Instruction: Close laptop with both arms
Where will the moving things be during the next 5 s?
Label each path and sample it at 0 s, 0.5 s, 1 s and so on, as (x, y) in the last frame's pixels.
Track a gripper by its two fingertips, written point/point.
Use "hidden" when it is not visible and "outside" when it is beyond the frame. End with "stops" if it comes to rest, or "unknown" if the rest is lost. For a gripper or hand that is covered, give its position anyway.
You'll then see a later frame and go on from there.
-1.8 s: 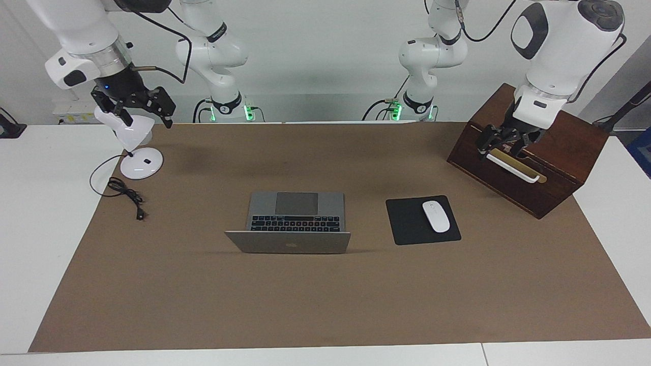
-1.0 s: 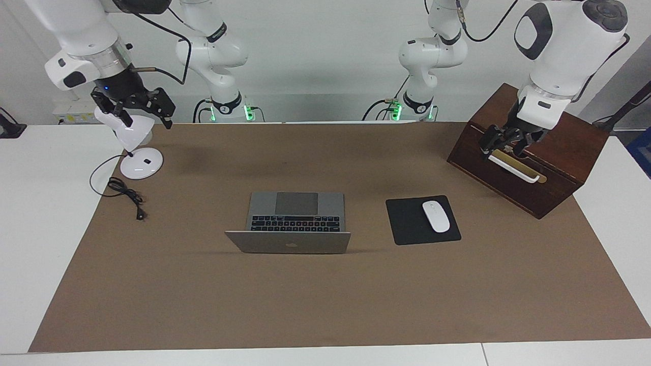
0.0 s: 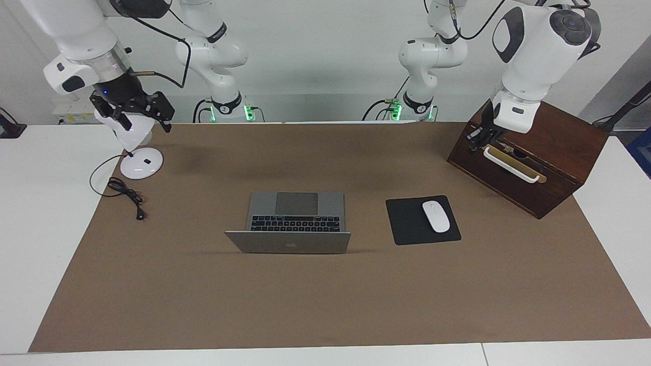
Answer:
robot's left gripper: (474, 153)/(474, 153) (446, 158)/(446, 158) (412, 172)/(412, 171) (390, 178)/(390, 177) (369, 186)/(369, 186) (362, 193)/(362, 193) (349, 200)/(349, 199) (341, 200)/(340, 200) stops
robot's right gripper: (131, 128)/(168, 130) (118, 161)/(157, 163) (122, 211)/(162, 211) (155, 256)/(184, 254) (208, 281)/(209, 281) (241, 287)/(242, 287) (291, 271)/(291, 271) (297, 271)/(298, 271) (283, 270)/(283, 270) (279, 270)/(279, 270) (285, 256)/(286, 256)

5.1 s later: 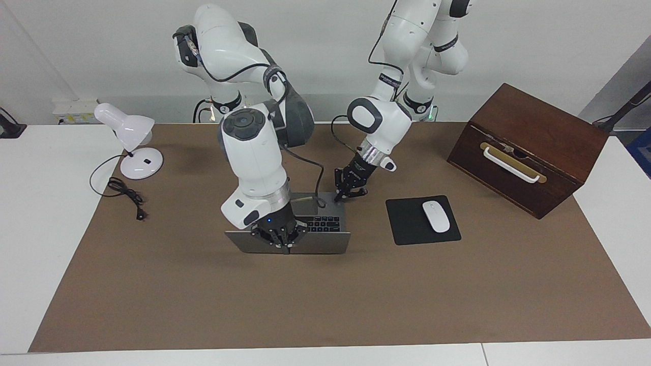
robot's right gripper: (286, 252)/(287, 252) (290, 230)/(291, 230) (291, 213)/(292, 213) (292, 201)/(292, 201) (289, 194)/(289, 194) stops

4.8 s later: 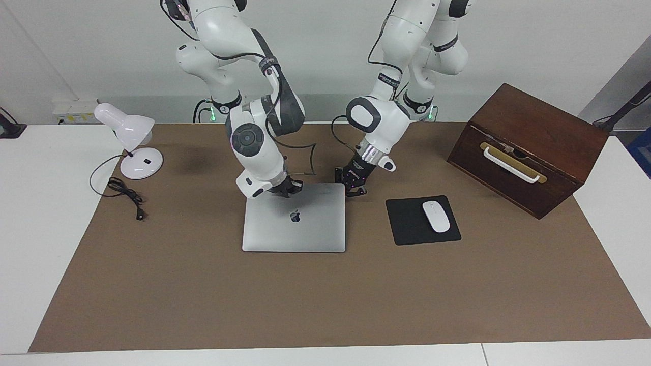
robot's left gripper: (337, 202)/(337, 202) (337, 202)/(337, 202) (337, 202)/(337, 202) (339, 203)/(339, 203) (351, 209)/(351, 209) (362, 214)/(362, 213) (387, 222)/(387, 222) (407, 224)/(407, 224) (437, 209)/(437, 209) (459, 187)/(459, 187) (477, 171)/(479, 169)
robot's right gripper: (287, 195)/(288, 195) (287, 195)/(288, 195) (287, 194)/(288, 194) (286, 190)/(286, 190) (285, 189)/(285, 189) (275, 186)/(275, 186) (255, 186)/(256, 186) (230, 185)/(230, 185) (209, 180)/(209, 180) (187, 165)/(193, 166) (160, 149)/(195, 151)

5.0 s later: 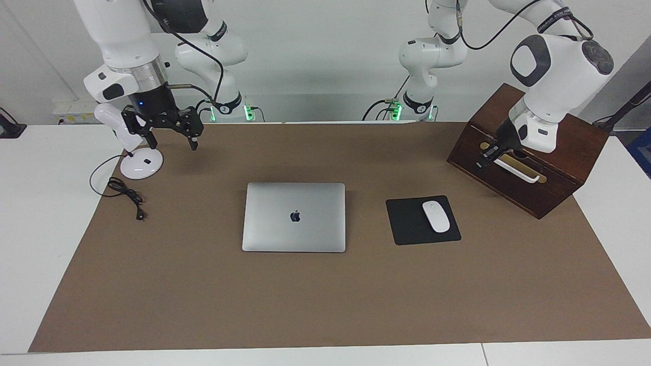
robot's left gripper: (477, 170)/(480, 168) (485, 157)/(500, 149) (476, 156)/(500, 146) (478, 154)/(503, 144) (465, 149)/(493, 139) (476, 148)/(504, 140) (478, 141)/(508, 134) (478, 141)/(507, 134) (483, 141)/(513, 135) stops
robot's right gripper: (158, 148)/(194, 149) (142, 146)/(180, 146) (139, 145)/(178, 145) (137, 140)/(176, 141) (130, 135)/(170, 136) stops

